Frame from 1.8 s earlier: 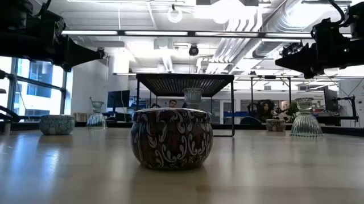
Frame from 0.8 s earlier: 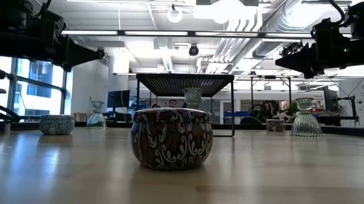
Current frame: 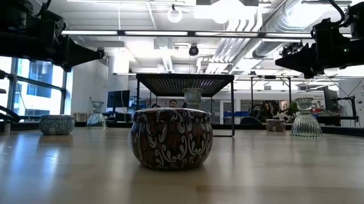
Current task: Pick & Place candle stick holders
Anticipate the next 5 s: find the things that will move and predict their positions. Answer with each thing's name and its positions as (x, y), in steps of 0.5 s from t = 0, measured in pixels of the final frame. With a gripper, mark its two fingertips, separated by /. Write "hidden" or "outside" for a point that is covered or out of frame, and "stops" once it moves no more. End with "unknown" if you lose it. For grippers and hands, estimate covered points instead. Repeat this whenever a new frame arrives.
ribbed glass candlestick holder: (306, 117) (306, 117) (306, 117) (306, 117) (306, 117) (306, 117) (306, 117) (302, 118) (295, 118) (288, 118) (275, 104)
robot's right gripper: (276, 64)/(276, 64) (276, 64)/(276, 64) (275, 59)/(275, 59) (279, 32)/(279, 32) (266, 49)/(266, 49) (249, 42)/(249, 42) (283, 60)/(283, 60) (306, 86)/(312, 89) (298, 101)/(308, 103) (281, 106)/(291, 106) (274, 108)/(281, 107)

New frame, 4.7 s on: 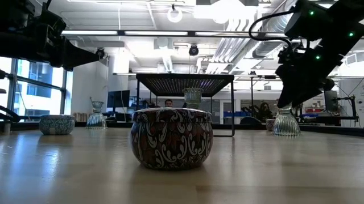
ribbed glass candlestick holder: (286, 118) (268, 94) (250, 70) (221, 64) (204, 74) (204, 77) stops
robot's left gripper: (98, 58)/(98, 58) (98, 58)/(98, 58) (98, 58)/(98, 58) (98, 58)/(98, 58) (98, 59)/(98, 59) (98, 59)/(98, 59) (97, 59)/(97, 59) (97, 59)/(97, 59) (97, 59)/(97, 59) (96, 60)/(96, 60) (95, 75)/(95, 75)
robot's right gripper: (278, 108)/(288, 107) (274, 108)/(281, 108) (253, 68)/(259, 70) (211, 55)/(217, 57) (199, 69)/(205, 70) (201, 71)/(206, 72) (200, 74)/(205, 76) (199, 74)/(204, 75) (196, 70)/(204, 71) (209, 32)/(213, 34) (239, 44)/(239, 45)

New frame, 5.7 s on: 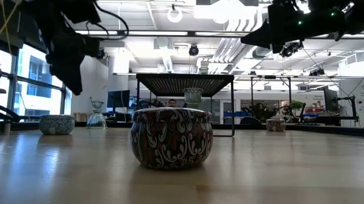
blue patterned round candle tin: (57, 125) (57, 125) (57, 125) (66, 112) (90, 80) (145, 62) (173, 76) hidden hidden hidden hidden
robot's left gripper: (78, 94)/(79, 92) (62, 110)/(63, 111) (53, 122)/(54, 125) (58, 123)/(59, 125) (92, 80)/(96, 79) (147, 64)/(155, 61) (172, 82)/(180, 80) (165, 86)/(173, 85) stops

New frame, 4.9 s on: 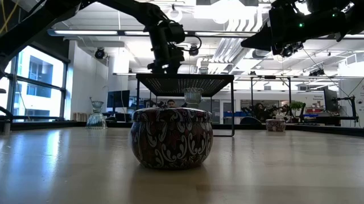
robot's left gripper: (163, 86)/(173, 86) (159, 80)/(165, 81) (157, 61)/(161, 53) (149, 57)/(152, 54) (136, 65)/(138, 62) (141, 64)/(142, 63) stops
robot's right gripper: (240, 45)/(240, 45) (240, 44)/(240, 44) (227, 61)/(227, 61) (211, 81)/(211, 81) (209, 86)/(209, 86) (210, 82)/(210, 82) (209, 81)/(209, 81) (207, 79)/(207, 79) (214, 83)/(214, 83) (210, 80)/(210, 80) (209, 79)/(209, 79)

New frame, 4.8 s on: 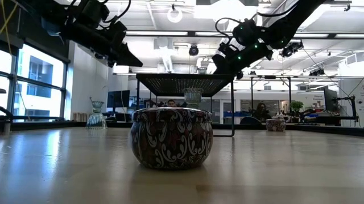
robot's left gripper: (142, 64)/(142, 64) (142, 64)/(142, 64) (134, 61)/(134, 61) (77, 34)/(76, 34) (5, 29)/outside outside outside outside outside outside (16, 41)/outside
robot's right gripper: (209, 80)/(209, 80) (207, 83)/(207, 83) (215, 70)/(215, 70) (230, 54)/(230, 54) (235, 53)/(235, 53) (235, 53)/(235, 53) (235, 53)/(235, 53) (235, 53)/(235, 53) (235, 53)/(235, 53) (235, 53)/(235, 53) (238, 53)/(238, 53)

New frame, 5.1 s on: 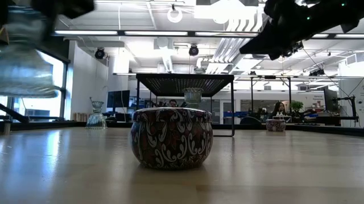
ribbed glass candlestick holder: (23, 54) (130, 60) (144, 61) (151, 59) (151, 58) (150, 58) (155, 58) (201, 16) (217, 55) (210, 63) (204, 71)
robot's left gripper: (44, 38)/(7, 22) (134, 46)/(119, 40) (145, 49)/(132, 45) (151, 46)/(138, 42) (151, 45)/(139, 41) (154, 45)/(139, 38) (143, 14)/(132, 7) (120, 31)/(118, 30) (128, 45)/(127, 44) (134, 49)/(134, 48) (136, 51)/(135, 50)
robot's right gripper: (239, 52)/(239, 52) (209, 47)/(209, 48) (156, 45)/(161, 60) (131, 48)/(141, 61) (133, 47)/(136, 53) (133, 46)/(135, 52) (138, 43)/(140, 49) (188, 4)/(189, 8) (208, 49)/(211, 51) (199, 63)/(201, 64) (198, 69)/(200, 71)

